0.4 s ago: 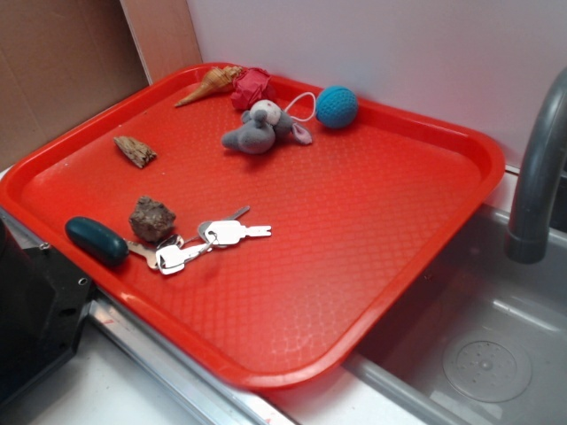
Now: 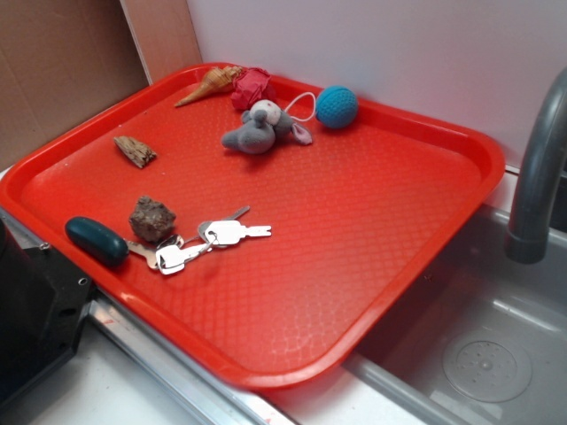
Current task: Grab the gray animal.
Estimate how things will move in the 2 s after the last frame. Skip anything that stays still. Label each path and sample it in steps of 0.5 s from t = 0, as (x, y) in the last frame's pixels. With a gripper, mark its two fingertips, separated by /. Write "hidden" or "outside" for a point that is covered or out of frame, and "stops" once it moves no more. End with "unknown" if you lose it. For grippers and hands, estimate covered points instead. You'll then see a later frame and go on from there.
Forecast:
gray plush animal: (264, 128) (264, 128) (264, 128) (244, 118) (210, 100)
robot's right gripper: outside (155, 65)/(207, 84) (238, 97)/(284, 113) (261, 120)/(305, 139) (241, 122)/(275, 138)

